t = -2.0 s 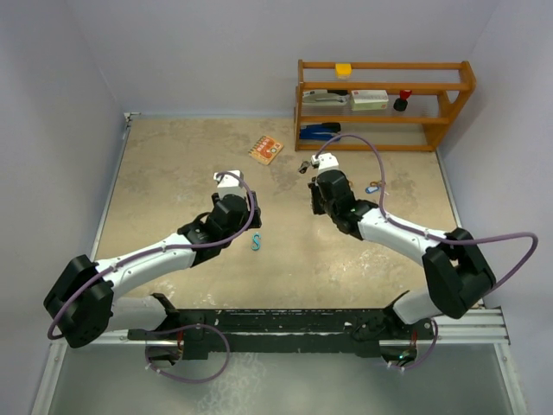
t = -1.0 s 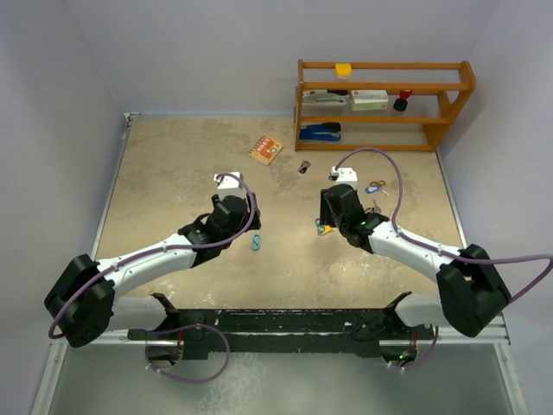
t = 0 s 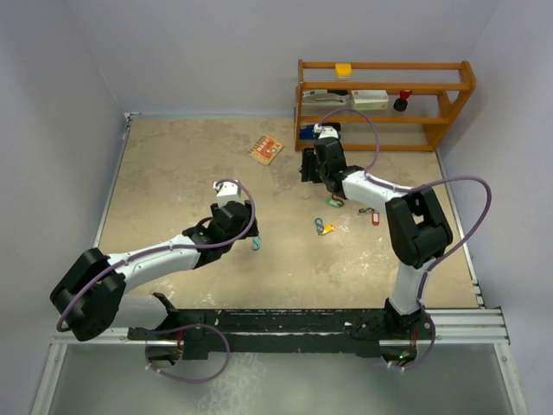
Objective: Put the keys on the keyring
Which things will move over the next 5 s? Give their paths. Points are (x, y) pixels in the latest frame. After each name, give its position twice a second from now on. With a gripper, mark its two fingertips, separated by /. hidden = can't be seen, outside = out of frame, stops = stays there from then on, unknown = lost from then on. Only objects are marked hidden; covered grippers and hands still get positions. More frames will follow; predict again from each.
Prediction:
key with black tag: (304, 167) hidden (304, 167) (304, 167) (304, 168) (303, 173) (302, 177) (303, 182) (307, 178) (305, 180) (297, 187)
robot's left gripper: (236, 222)/(255, 221) (235, 227)/(254, 225) (234, 226)/(254, 224) (234, 227)/(253, 225) (234, 228)/(253, 226) (236, 229)/(255, 228) (243, 238)/(262, 238) (245, 239)/(262, 240) (250, 238)/(258, 239) (250, 240)/(260, 241) (254, 241)/(255, 241)
robot's right gripper: (302, 173)/(319, 172) (298, 167)/(313, 165) (297, 162)/(309, 160) (300, 161)/(307, 160) (304, 159)/(304, 159) (312, 155)/(312, 155) (303, 169)/(303, 169) (304, 175)/(304, 175) stops

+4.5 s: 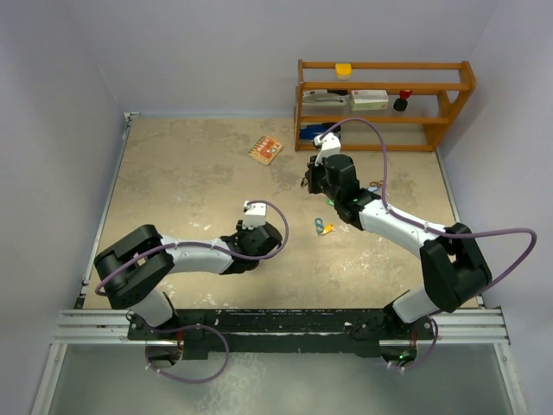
key with black tag: (305, 180) (298, 186) (290, 193) (287, 211) (282, 211) stops
robot's left gripper: (250, 240)/(260, 241) (254, 241)/(255, 241) (251, 221)/(252, 221) (254, 209)/(256, 209) (267, 210)/(268, 210) (273, 207)/(274, 208) (275, 209)/(277, 209) (276, 209)/(277, 209) stops
robot's right gripper: (307, 173)/(307, 173) (307, 173)/(307, 173) (294, 185)/(294, 185) (285, 206)/(285, 206) (280, 206)/(280, 206) stops

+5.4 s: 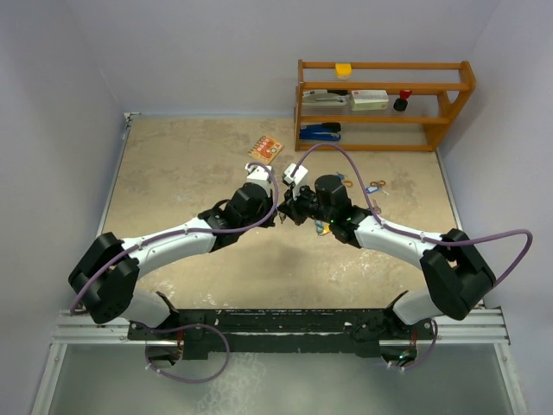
key with black tag: (283, 214) (282, 213) (282, 213) (282, 212) (281, 211) (281, 211) (280, 213) (280, 213) (282, 213) (282, 213) (281, 200)
robot's left gripper: (275, 212)/(277, 212) (275, 211)/(277, 211) (275, 210)/(277, 210) (275, 210)/(277, 210) (276, 206)/(277, 206) (276, 207)/(278, 207) (276, 210)/(277, 210) (274, 213)/(276, 214) (270, 213)/(279, 215) (251, 206)/(270, 207) (237, 206)/(259, 205)

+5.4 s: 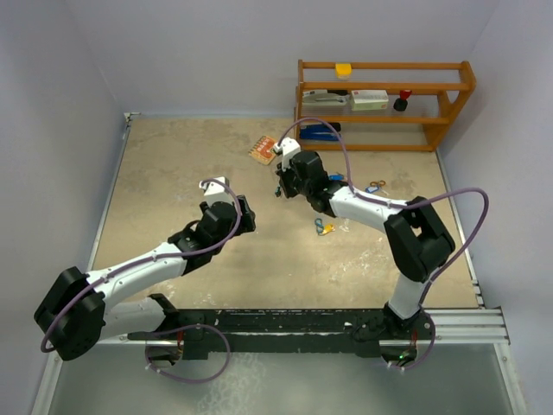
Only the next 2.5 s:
teal S-shaped carabiner keyring: (278, 192) (293, 183) hidden (296, 182) stops
key with black tag: (280, 187) (291, 183) hidden (292, 182) stops
robot's left gripper: (230, 217)/(253, 213) (226, 217)/(249, 213) (215, 209)/(238, 203) (205, 205)/(230, 198) (200, 201)/(225, 192) (200, 203)/(225, 195)
robot's right gripper: (281, 182)/(281, 182) (292, 177)/(302, 174) (281, 178)/(302, 166) (272, 263)/(279, 232) (278, 292)/(278, 257) (276, 277)/(286, 245)

